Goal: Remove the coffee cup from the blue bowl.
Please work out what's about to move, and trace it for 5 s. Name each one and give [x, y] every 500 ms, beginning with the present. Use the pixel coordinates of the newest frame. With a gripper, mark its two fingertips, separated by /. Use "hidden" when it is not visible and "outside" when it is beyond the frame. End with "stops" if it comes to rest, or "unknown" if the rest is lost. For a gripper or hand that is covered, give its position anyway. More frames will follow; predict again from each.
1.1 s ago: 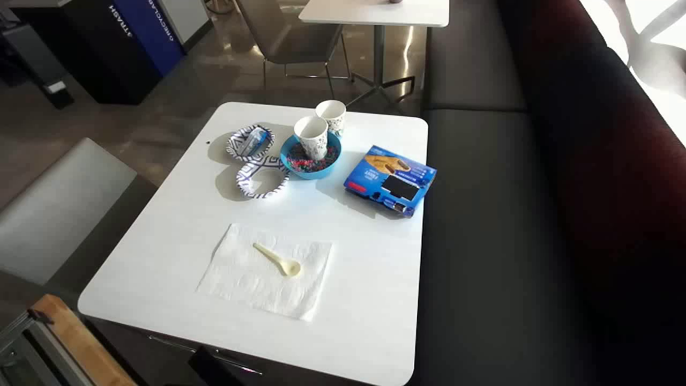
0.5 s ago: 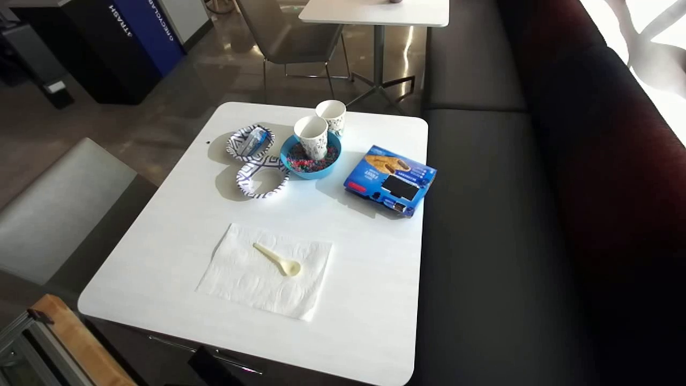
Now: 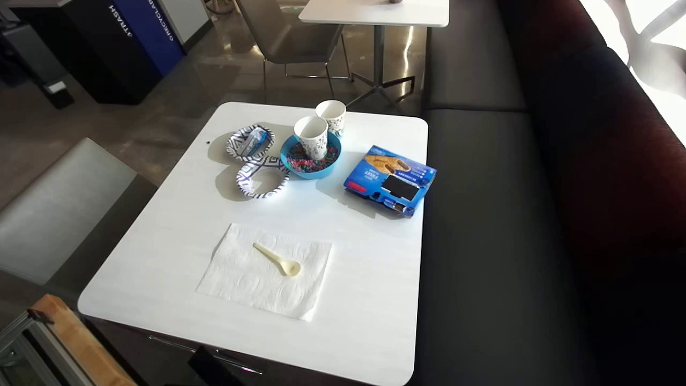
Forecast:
gripper: [67, 104]/[22, 84] [144, 111]/[102, 94] [218, 139]/[178, 126] [268, 128]/[230, 120] [293, 115]/[257, 109] [297, 114]/[262, 108] [301, 115]/[268, 108] [308, 124]/[277, 117] [305, 128]/[288, 125] [300, 132]/[292, 131] [304, 129]/[303, 129]

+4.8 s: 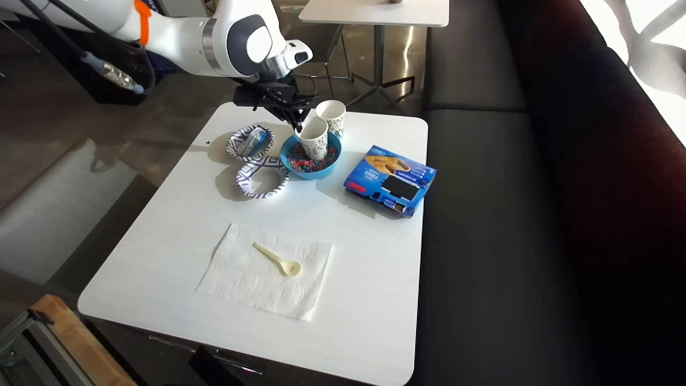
patterned white paper coffee cup: [313, 138] [316, 134] [312, 124] [317, 118] [322, 121] [324, 161] [329, 198] [340, 215] [351, 224] [366, 241] [380, 258]
gripper: [301, 130]/[300, 130] [303, 125]/[302, 125] [296, 117]/[295, 117] [295, 106]/[294, 106] [309, 108]/[308, 108] [309, 147]/[308, 146] [324, 195]/[323, 194] [324, 195]/[323, 195] [342, 208]/[341, 207] [360, 226]/[359, 225] [369, 244]/[369, 243]

